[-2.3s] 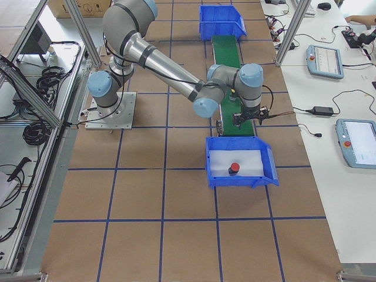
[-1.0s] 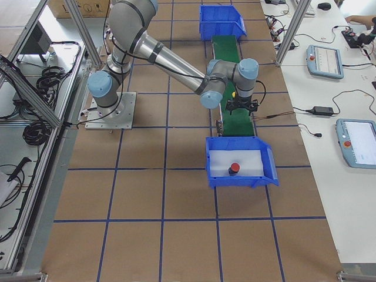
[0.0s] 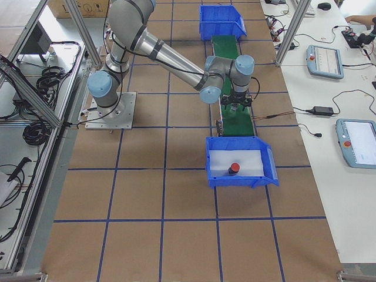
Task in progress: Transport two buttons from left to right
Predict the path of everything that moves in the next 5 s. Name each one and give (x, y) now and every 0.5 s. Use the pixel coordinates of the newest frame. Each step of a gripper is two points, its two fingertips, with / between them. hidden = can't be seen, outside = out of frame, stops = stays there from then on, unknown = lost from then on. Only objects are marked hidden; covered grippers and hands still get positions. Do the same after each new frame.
yellow push button: (234, 106) (235, 107) (236, 108) (239, 108) (239, 117) (238, 133) (236, 150) (235, 154) (233, 154) stops
robot's right gripper: (226, 108)/(243, 110) (226, 109)/(242, 110) (228, 109)/(242, 111) (232, 111)/(240, 111) (241, 120)/(250, 120) (237, 144)/(247, 142) (232, 156)/(240, 154) (229, 157)/(237, 156) (226, 158)/(235, 156) (223, 157)/(241, 154) (220, 147)/(239, 145)

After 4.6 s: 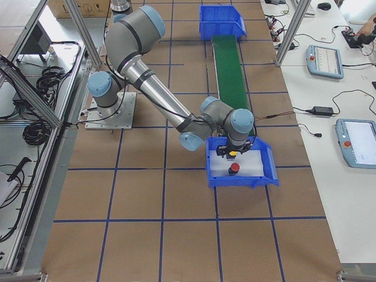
robot's right gripper: (223, 156)/(241, 153) (217, 144)/(237, 142) (200, 123)/(222, 125) (199, 91)/(219, 98) (206, 56)/(222, 63) (208, 44)/(220, 53) (211, 40)/(217, 51) (212, 38)/(217, 49) (212, 38)/(216, 50) (212, 39)/(216, 50) (212, 42)/(216, 53)

